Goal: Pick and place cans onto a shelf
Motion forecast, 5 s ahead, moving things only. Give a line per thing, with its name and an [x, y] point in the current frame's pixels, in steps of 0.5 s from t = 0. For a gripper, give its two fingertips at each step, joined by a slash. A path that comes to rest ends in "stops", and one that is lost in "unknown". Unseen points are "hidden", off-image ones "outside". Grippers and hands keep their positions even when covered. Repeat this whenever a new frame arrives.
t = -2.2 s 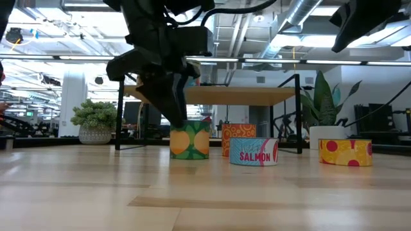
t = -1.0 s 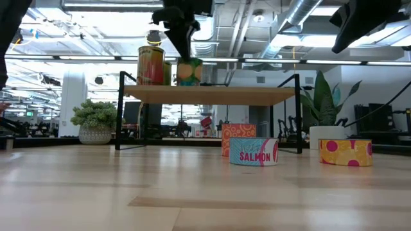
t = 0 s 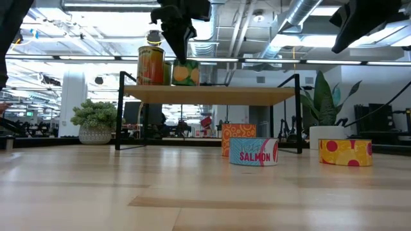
green can with orange fruit print: [186, 73] [209, 67] [216, 67] [218, 76] [218, 75] [220, 70] [220, 75] [218, 77] [217, 78] [219, 80] [221, 83]
robot's left gripper: [183, 64]/[183, 64] [206, 57]/[206, 57] [213, 57]/[213, 57] [216, 67]/[216, 67] [217, 66]/[217, 66] [218, 60]/[218, 60] [217, 62]/[217, 62] [223, 44]/[221, 41] [213, 74]/[213, 74] [214, 77]/[214, 77] [216, 78]/[216, 78]

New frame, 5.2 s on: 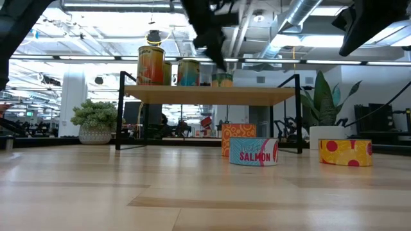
robot's left gripper: [224, 73]/[224, 73] [237, 67]/[237, 67] [233, 77]/[233, 77] [224, 77]/[224, 77] [222, 54]/[222, 54] [155, 10]/[155, 10] [93, 59]/[93, 59] [120, 77]/[120, 77] [106, 89]/[106, 89] stops
robot's right gripper: [345, 54]/[344, 54] [345, 54]/[344, 54] [345, 54]/[344, 54] [346, 54]/[344, 55] [348, 56]/[347, 57] [300, 44]/[299, 44] [231, 65]/[231, 65] [235, 93]/[234, 93] [253, 108]/[253, 107] [264, 110]/[261, 108] [252, 121]/[246, 118]

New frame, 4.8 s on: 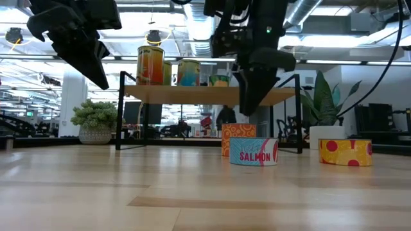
orange patterned can: [239, 140] [239, 140] [238, 140] [235, 134] [227, 101] [220, 60] [220, 63] [219, 69] [218, 77] [222, 77] [222, 77]
robot's right gripper: [253, 115]/[248, 112] [247, 121]/[243, 118] [245, 134]/[241, 130] [242, 131]/[242, 131] [235, 92]/[235, 92] [221, 42]/[221, 42] [221, 54]/[221, 55] [220, 55]/[220, 55] [221, 67]/[221, 67] [223, 67]/[223, 67] [275, 44]/[273, 48]

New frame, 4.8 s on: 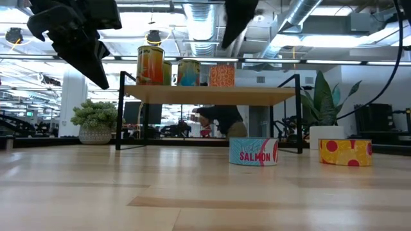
yellow can with red dots: [345, 152] [345, 152] [345, 152] [344, 152] [339, 153] [297, 104] [262, 60] [254, 69] [256, 89] [257, 90] hidden
robot's left gripper: [107, 88]/[107, 88] [107, 88]/[107, 88] [120, 79]/[120, 79] [123, 77]/[123, 77] stops
robot's right gripper: [226, 46]/[225, 48] [338, 69]/[330, 69] [354, 124]/[349, 123] [338, 143]/[335, 141] [329, 142]/[328, 142] [292, 103]/[292, 103] [257, 43]/[257, 43] [256, 63]/[256, 63] [256, 85]/[256, 85] [255, 85]/[257, 84] [252, 41]/[252, 45]

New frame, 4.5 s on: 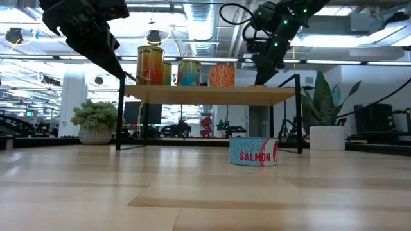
blue salmon can: [254, 151] [254, 151] [254, 151] [254, 151] [253, 152] [268, 92] [269, 77] [266, 78] [264, 81] stops
robot's right gripper: [255, 85]/[257, 84] [252, 41]/[252, 45] [268, 55]/[260, 60] [272, 129]/[263, 130] [276, 147]/[269, 146] [275, 89]/[275, 89] [270, 56]/[270, 56] [264, 74]/[263, 74] stops

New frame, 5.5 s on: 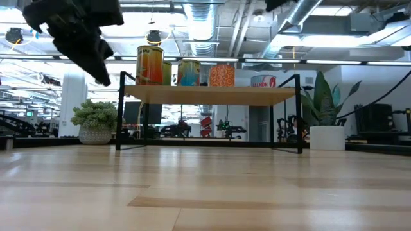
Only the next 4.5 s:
robot's left gripper: [111, 84]/[111, 84] [94, 63]/[94, 63] [118, 41]/[118, 41] [106, 39]/[106, 39] [94, 30]/[94, 30] [88, 27]/[88, 27] [87, 31]/[87, 31] [86, 34]/[86, 34] [86, 35]/[86, 35] [83, 35]/[83, 35]
robot's right gripper: [267, 3]/[268, 11] [296, 19]/[287, 30] [308, 42]/[295, 53] [307, 68]/[297, 76] [310, 78]/[301, 85] [309, 74]/[301, 81] [311, 65]/[302, 74] [317, 68]/[310, 78] [334, 54]/[323, 65] [346, 45]/[332, 58]

